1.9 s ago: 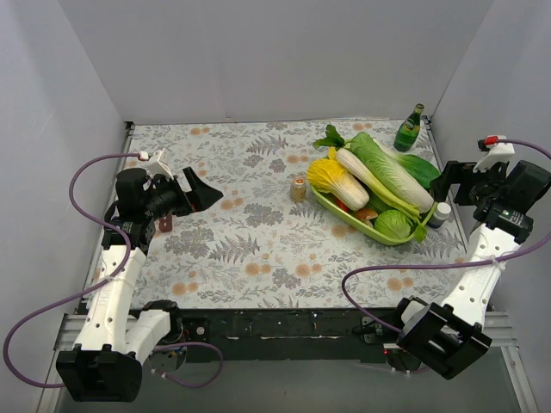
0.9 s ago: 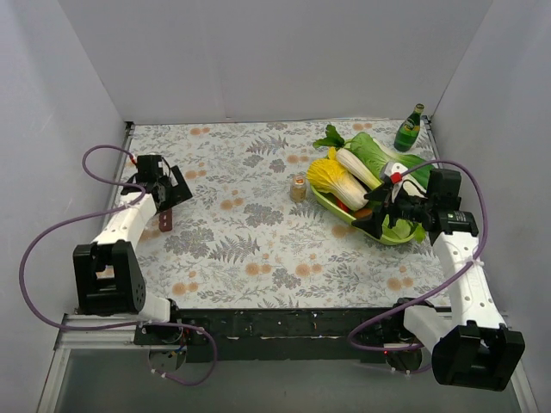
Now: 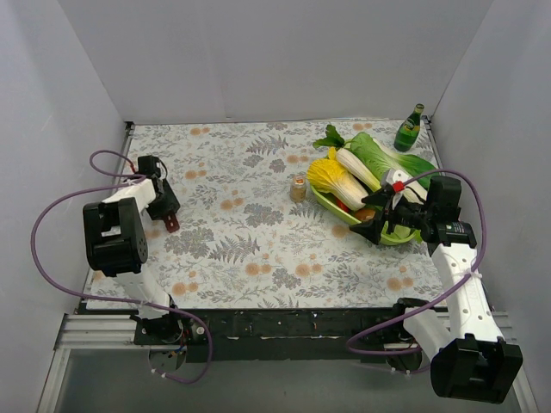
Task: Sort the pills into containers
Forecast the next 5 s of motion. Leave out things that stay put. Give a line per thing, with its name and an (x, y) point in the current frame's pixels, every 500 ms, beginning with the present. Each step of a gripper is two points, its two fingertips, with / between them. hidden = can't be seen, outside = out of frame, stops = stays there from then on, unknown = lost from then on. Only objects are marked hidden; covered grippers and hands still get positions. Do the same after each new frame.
dark red weekly pill organizer: (166, 206) (225, 221) (260, 241) (267, 250) (269, 256) stops
robot's left gripper: (164, 217)/(174, 212) (220, 231)/(230, 230) (251, 248)/(259, 252) (257, 255)/(265, 261) (258, 259)/(265, 266) (255, 255)/(266, 267) (252, 231)/(269, 249) (241, 239)/(255, 266) (247, 255)/(253, 280) (249, 259)/(253, 277) (250, 261)/(253, 274)
robot's right gripper: (349, 226)/(361, 200) (349, 227)/(360, 201) (344, 233)/(353, 206) (340, 237)/(346, 209) (339, 238)/(345, 209) (337, 240)/(343, 211) (334, 243)/(335, 211) (310, 262)/(296, 233) (292, 261)/(277, 235) (285, 262)/(271, 239) (281, 261)/(272, 246)

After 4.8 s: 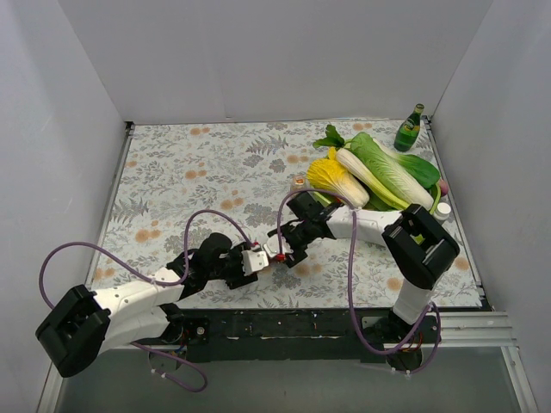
robot's right gripper: (283, 263)/(272, 245) (282, 259)/(274, 247) (282, 259)/(275, 247) (281, 260)/(275, 248) (283, 264)/(276, 247) (288, 264)/(280, 242) (290, 260)/(282, 237) (290, 264)/(282, 241) (286, 269)/(279, 247) (282, 267)/(278, 250) (280, 263)/(277, 251)

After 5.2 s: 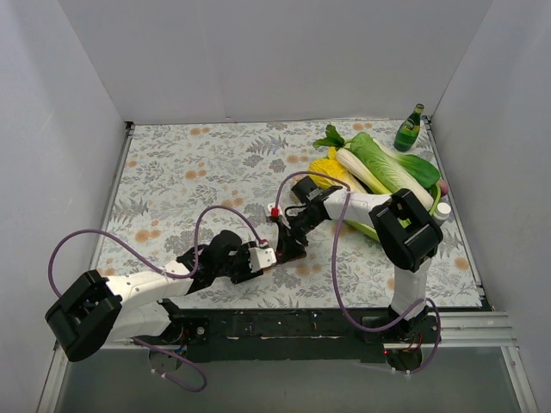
clear bottle of yellow pills: (298, 190) (298, 190) (298, 190) hidden (298, 190) (298, 190) (298, 190) (291, 195) (280, 206) (280, 221) (280, 234)
robot's left gripper: (252, 260)/(254, 270) (252, 260)/(254, 270) (252, 260)/(255, 270) (248, 253)/(254, 270) (237, 224)/(259, 246) (230, 218)/(256, 236) (230, 218)/(256, 235) (231, 221)/(256, 239) (245, 224)/(267, 246) (263, 221)/(281, 245) (270, 222)/(285, 244)
robot's right gripper: (280, 261)/(277, 251) (280, 248)/(279, 237) (279, 239)/(280, 230) (282, 215)/(285, 198) (285, 176)/(298, 156) (291, 183)/(302, 165) (292, 191)/(299, 175) (290, 189)/(294, 179) (280, 200)/(282, 189) (281, 224)/(281, 214) (280, 229)/(280, 218)

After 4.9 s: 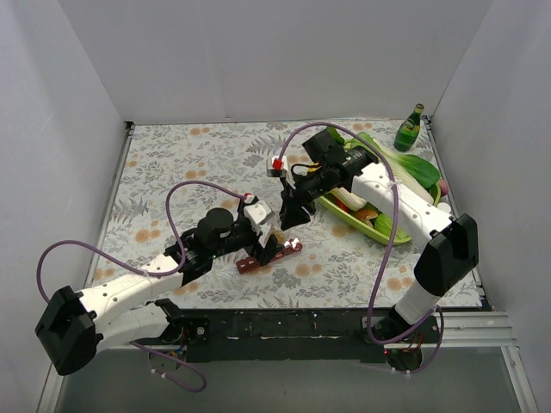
clear bottle of yellow pills: (280, 233) (279, 236) (280, 242) (280, 247) (279, 246) (277, 245) (277, 245) (277, 246) (278, 248) (280, 249) (278, 243)
pill bottle cap: hidden (284, 228) (286, 235) (288, 241) (286, 239) (285, 238) (284, 238) (284, 239) (288, 242) (292, 242) (287, 235)
robot's left gripper: (267, 221)/(284, 245) (276, 228)/(287, 244) (280, 239)/(286, 251) (281, 246)/(286, 259) (278, 245)/(284, 257) (278, 243)/(284, 255) (278, 243)/(284, 255) (272, 237)/(285, 261) (278, 246)/(283, 257) (281, 251)/(284, 264) (276, 244)/(281, 257)
robot's right gripper: (280, 228)/(280, 217) (279, 232)/(279, 222) (284, 240)/(281, 229) (287, 248)/(282, 230) (288, 245)/(287, 223) (284, 248)/(284, 231) (282, 245)/(282, 236) (281, 246)/(280, 237) (283, 244)/(282, 235) (289, 254)/(282, 240) (287, 239)/(285, 220)

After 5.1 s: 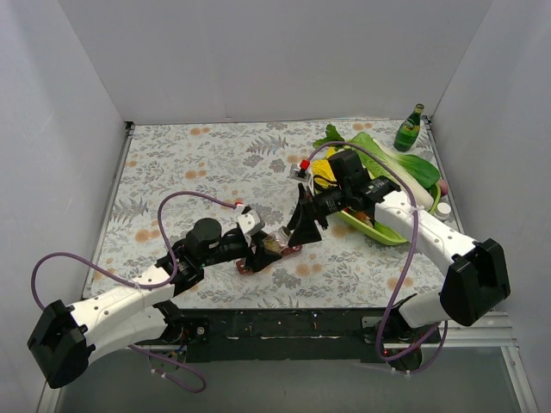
clear bottle of yellow pills: (276, 241) (276, 241) (279, 250) (275, 248) (273, 246) (273, 245) (272, 249) stops
pill bottle cap: (285, 232) (285, 232) (291, 242) (285, 240) (283, 237) (282, 237) (282, 240) stops
robot's left gripper: (275, 241)/(282, 253) (277, 239)/(283, 251) (279, 250)/(283, 263) (277, 250)/(282, 263) (273, 244)/(279, 256) (273, 244)/(279, 256) (273, 247)/(279, 259) stops
robot's right gripper: (287, 244)/(287, 229) (283, 237)/(284, 230) (287, 251)/(281, 238) (287, 256)/(278, 229) (280, 243)/(283, 229) (277, 241)/(280, 232) (279, 244)/(277, 235) (284, 258)/(273, 234) (282, 250)/(280, 229) (280, 253)/(281, 240) (279, 248)/(279, 241)

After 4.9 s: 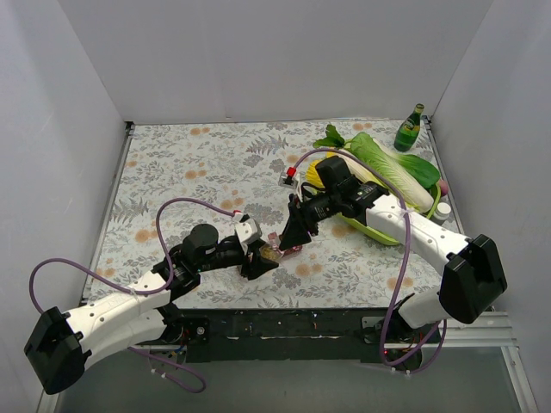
clear bottle of yellow pills: (272, 250) (273, 254) (273, 253) (270, 248) (269, 246) (269, 248) (266, 246) (265, 246) (264, 247) (266, 257) (256, 252)
pill bottle cap: (283, 243) (285, 245) (284, 245) (280, 240) (279, 238) (280, 239) (277, 235) (276, 232) (279, 234) (277, 209) hidden
robot's left gripper: (272, 249)/(278, 261) (275, 255)/(278, 268) (273, 254)/(277, 268) (270, 248)/(275, 261) (269, 246)/(275, 258) (269, 246)/(276, 258) (269, 246)/(276, 259) (265, 242)/(272, 255) (264, 246)/(270, 259) (265, 257)/(270, 271) (255, 248)/(262, 262)
robot's right gripper: (278, 247)/(279, 241) (283, 257)/(277, 244) (284, 262)/(273, 234) (283, 250)/(278, 228) (278, 249)/(277, 235) (275, 245)/(277, 236) (275, 241)/(276, 235) (273, 239)/(268, 228) (277, 244)/(269, 231) (275, 217)/(270, 203) (279, 209)/(281, 199)

